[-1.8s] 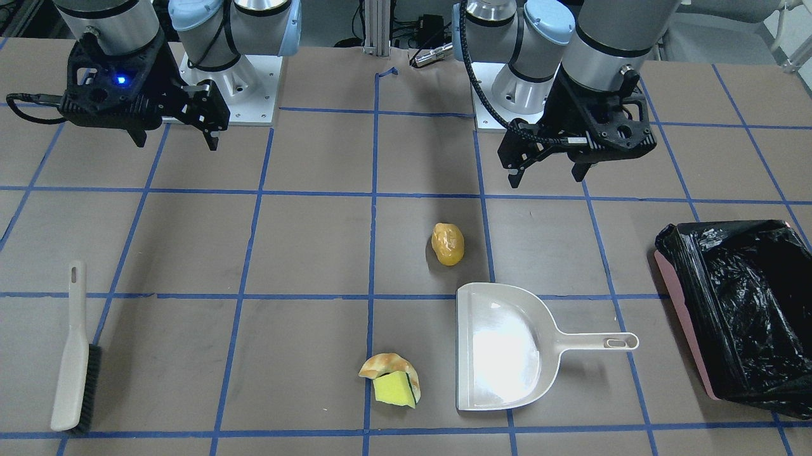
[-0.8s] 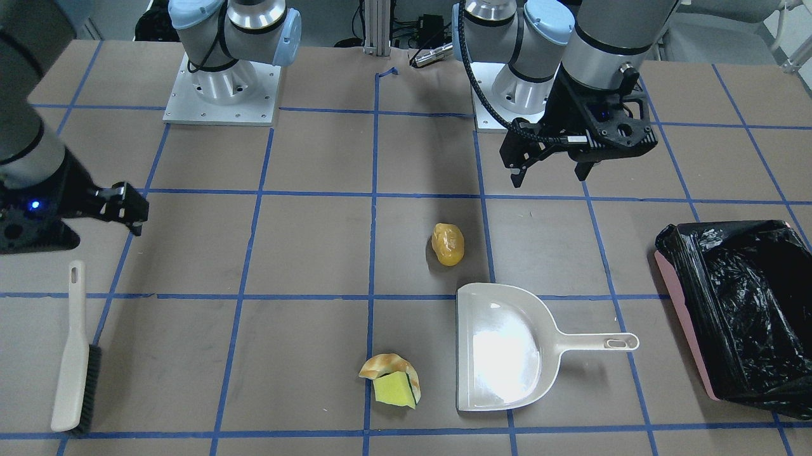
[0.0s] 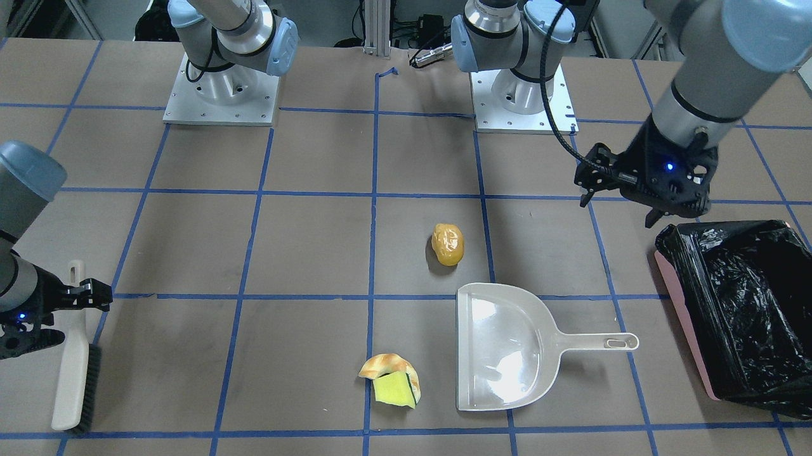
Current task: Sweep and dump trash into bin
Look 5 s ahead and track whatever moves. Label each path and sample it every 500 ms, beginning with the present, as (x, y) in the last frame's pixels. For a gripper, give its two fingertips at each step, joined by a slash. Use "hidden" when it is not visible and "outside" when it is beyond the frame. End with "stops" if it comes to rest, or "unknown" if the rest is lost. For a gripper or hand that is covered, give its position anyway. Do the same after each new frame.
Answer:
white hand brush with black bristles: (75, 360) (75, 360) (76, 359) (86, 358) (118, 355) (181, 355) (273, 357) (365, 359) (388, 341) (383, 316) (378, 290)
white dustpan: (518, 346) (518, 346) (518, 346) (518, 346) (518, 346) (516, 348) (513, 351) (510, 355) (516, 353) (525, 349) (535, 345)
croissant: (392, 371) (392, 371) (392, 371) (392, 371) (392, 371) (398, 371) (411, 370) (423, 369) (454, 364) (492, 358) (530, 352)
yellow-green sponge piece: (395, 389) (395, 389) (395, 389) (395, 389) (395, 389) (400, 388) (411, 387) (422, 385) (451, 380) (488, 374) (525, 367)
robot's left gripper: (642, 225)/(584, 205) (659, 286)/(611, 248) (656, 325)/(619, 277) (645, 353)/(620, 303) (613, 372)/(596, 324) (600, 374)/(587, 328) (586, 360)/(579, 336) (578, 355)/(573, 337) (573, 354)/(568, 336) (574, 354)/(570, 337) (598, 352)/(593, 335)
robot's right gripper: (107, 306)/(55, 319) (105, 296)/(60, 307) (97, 297)/(64, 304) (87, 299)/(71, 302) (94, 295)/(77, 297) (215, 289)/(199, 290) (306, 298)/(292, 298) (370, 297)/(356, 296) (459, 289)/(446, 289) (461, 270)/(448, 271) (406, 242)/(392, 241)

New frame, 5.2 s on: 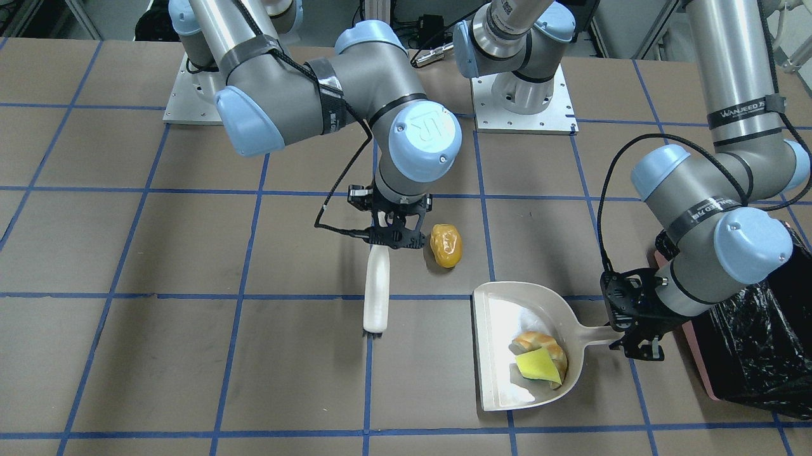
white hand brush with black bristles: (377, 281) (388, 225) (408, 197) (446, 229) (468, 245) (481, 252) (426, 267) (341, 286) (250, 304) (138, 317) (105, 325)
white dustpan: (538, 343) (532, 303) (528, 275) (527, 274) (529, 278) (533, 285) (561, 289) (600, 292) (649, 291) (743, 273) (774, 268)
yellow-brown potato: (447, 244) (447, 244) (455, 246) (480, 250) (497, 255) (510, 258) (538, 260) (575, 260) (619, 258) (706, 241) (741, 239)
croissant: (544, 350) (537, 310) (531, 282) (531, 282) (535, 287) (542, 295) (572, 298) (612, 299) (661, 296) (755, 275) (783, 265)
yellow-green sponge piece: (538, 365) (529, 323) (523, 295) (522, 294) (523, 295) (525, 297) (554, 299) (597, 300) (649, 298) (744, 277) (775, 273)
robot's left gripper: (607, 347)/(603, 329) (598, 302)/(595, 286) (592, 280)/(590, 265) (590, 280)/(588, 265) (592, 282)/(590, 266) (598, 289)/(595, 274) (603, 294)/(599, 279) (634, 297)/(627, 281) (714, 275)/(703, 259) (804, 245)/(788, 229) outside
robot's right gripper: (390, 214)/(377, 212) (399, 141)/(387, 137) (428, 143)/(417, 139) (458, 179)/(447, 176) (496, 193)/(484, 192) (496, 196)/(484, 196) (458, 202)/(446, 201) (384, 205)/(369, 204) (274, 229)/(258, 229) (165, 254)/(150, 255) (118, 267)/(103, 267)

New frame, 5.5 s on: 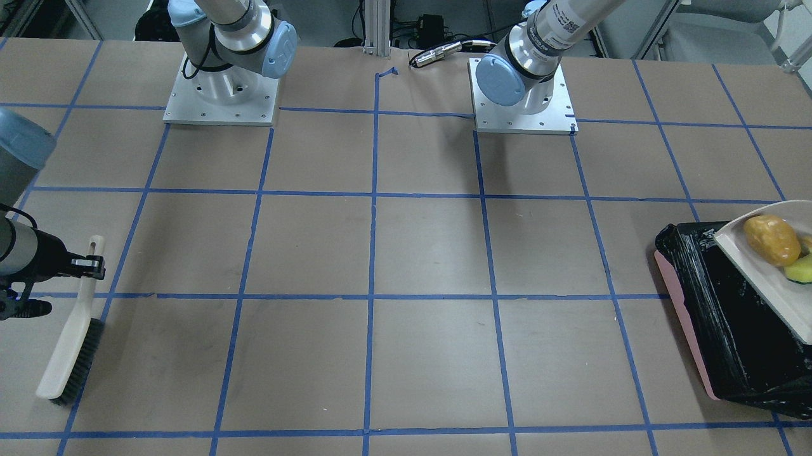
white dustpan: (802, 263) (805, 267) (808, 270) (807, 274) (791, 281) (774, 289) (716, 304) (639, 323) (571, 340) (548, 350) (525, 360)
croissant: (809, 257) (788, 277) (766, 296) (749, 312) hidden hidden hidden hidden (749, 312) stops
yellow-green sponge piece: (804, 270) (778, 277) (752, 283) (731, 289) hidden hidden hidden hidden hidden hidden hidden
robot's left gripper: outside outside outside outside outside outside outside/(811, 291) (711, 331)/(703, 312) (649, 348)/(643, 329) (607, 364)/(602, 346) (597, 366)/(592, 348)
robot's right gripper: (103, 275)/(89, 274) (110, 274)/(96, 273) (111, 272)/(97, 271) (112, 272)/(96, 272) (114, 278)/(72, 277) (105, 267)/(46, 266) (132, 199)/(63, 200) (177, 142)/(105, 142) (189, 116)/(115, 119) (193, 108)/(120, 112) (193, 107)/(121, 111)

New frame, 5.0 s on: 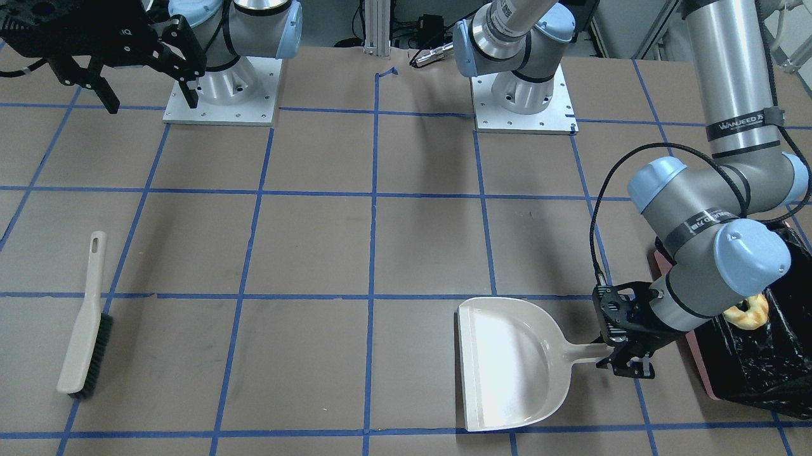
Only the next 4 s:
robot's left gripper: (596, 365)/(591, 347) (589, 365)/(584, 346) (591, 366)/(579, 325) (552, 334)/(529, 292) (554, 276)/(511, 237) (588, 216)/(527, 189) (601, 161)/(538, 148) (597, 127)/(536, 120) (597, 126)/(537, 120)

